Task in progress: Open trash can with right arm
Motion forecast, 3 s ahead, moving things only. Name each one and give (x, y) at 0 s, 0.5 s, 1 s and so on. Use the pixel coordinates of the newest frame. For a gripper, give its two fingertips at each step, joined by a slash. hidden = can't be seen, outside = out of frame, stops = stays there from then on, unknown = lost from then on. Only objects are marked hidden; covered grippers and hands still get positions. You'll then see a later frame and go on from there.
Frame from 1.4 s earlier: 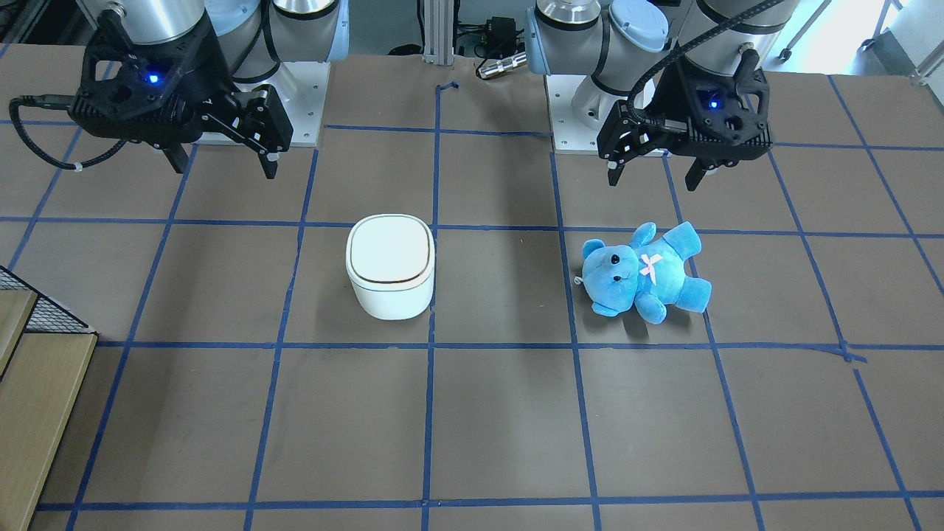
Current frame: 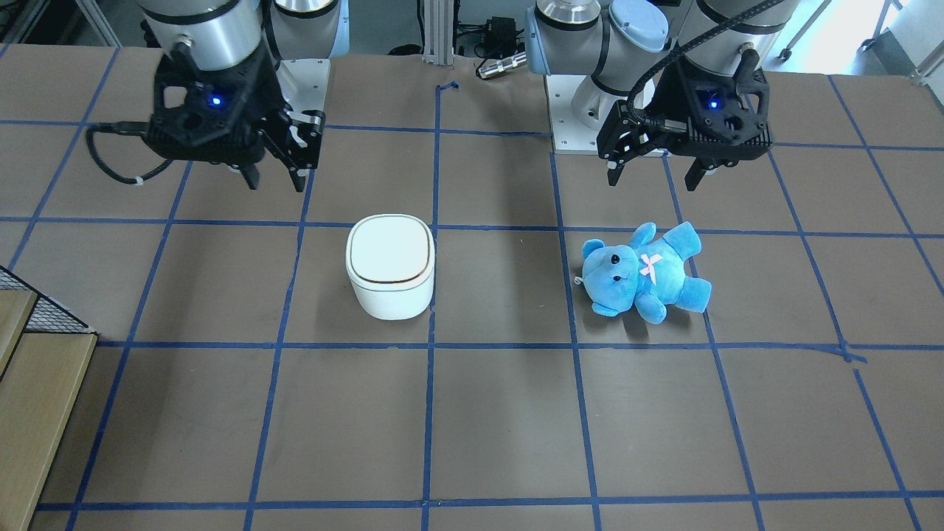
white trash can lid: (389, 248) (389, 248) (389, 248) (389, 248) (389, 248) (398, 240) (408, 231)
left gripper: (252, 187)/(299, 190) (329, 223)/(346, 221) (360, 241)/(366, 238) (363, 248)/(370, 246) (365, 256)/(373, 254) (309, 232)/(350, 232) (242, 203)/(323, 205)

